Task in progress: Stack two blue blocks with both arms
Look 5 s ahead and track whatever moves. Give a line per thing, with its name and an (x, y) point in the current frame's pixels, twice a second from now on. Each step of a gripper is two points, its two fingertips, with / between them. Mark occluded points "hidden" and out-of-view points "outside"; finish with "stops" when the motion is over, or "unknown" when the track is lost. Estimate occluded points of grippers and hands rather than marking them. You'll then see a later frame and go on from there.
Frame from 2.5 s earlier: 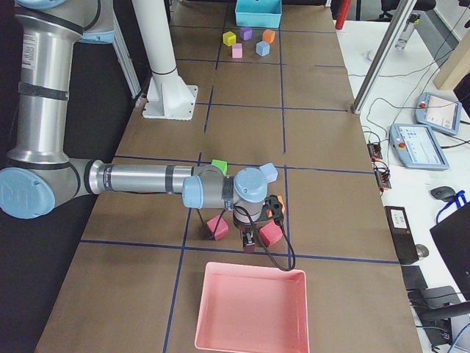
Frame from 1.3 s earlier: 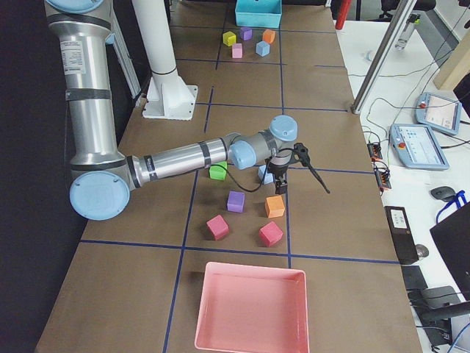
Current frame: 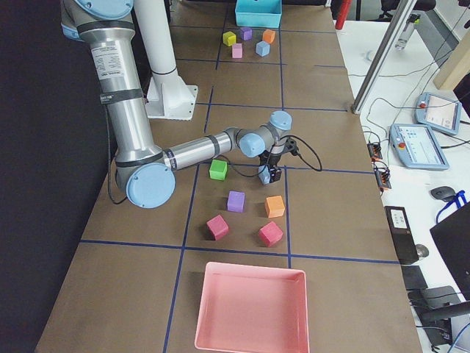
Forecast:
light blue block: (268, 174) (272, 160) (276, 147) (276, 132) (270, 114) (266, 100) stops
robot's left gripper: outside/(256, 2) outside/(256, 2) outside/(256, 2) outside/(256, 2) outside/(256, 2) outside/(256, 2) outside/(256, 1) outside/(257, 1) outside outside (274, 6)/(269, 12)
robot's right gripper: (262, 168)/(271, 182) (261, 171)/(268, 182) (271, 153)/(275, 161) (271, 116)/(271, 124) (266, 98)/(265, 104) (262, 98)/(262, 105) (267, 89)/(267, 99) (282, 83)/(281, 95) (294, 120)/(300, 135) (289, 175)/(300, 195) (252, 218)/(261, 243)

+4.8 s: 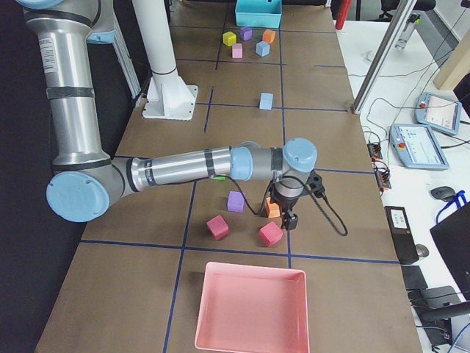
light blue block: (263, 49) (263, 49) (263, 49) (263, 49) (263, 49) (264, 49) (268, 53) (273, 57) (265, 76) (265, 82) (268, 87)
robot's left gripper: outside/(270, 3) (273, 17)/(267, 23) (270, 34)/(263, 40) (268, 39)/(260, 45) (265, 45)/(258, 51) (265, 49)/(260, 53) (270, 50)/(266, 54) (271, 61)/(271, 65) (262, 77)/(263, 83) (263, 88)/(262, 94) (264, 89)/(264, 96)
robot's right gripper: (273, 203)/(284, 226) (240, 218)/(247, 243) (237, 216)/(243, 242) stops

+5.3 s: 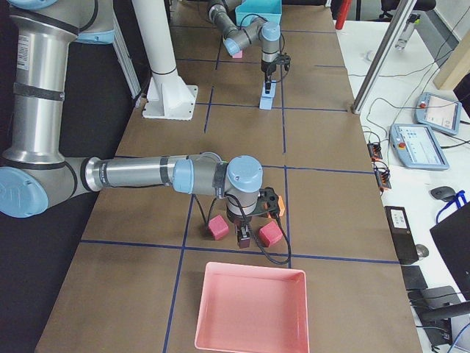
robot's left gripper: (267, 88)/(267, 94) (268, 91)/(268, 97) (266, 92)/(266, 98) (266, 90)/(266, 98) (269, 80)/(269, 90) (273, 54)/(271, 62) (278, 20)/(273, 28) (264, 1)/(260, 7) outside/(256, 0) stops

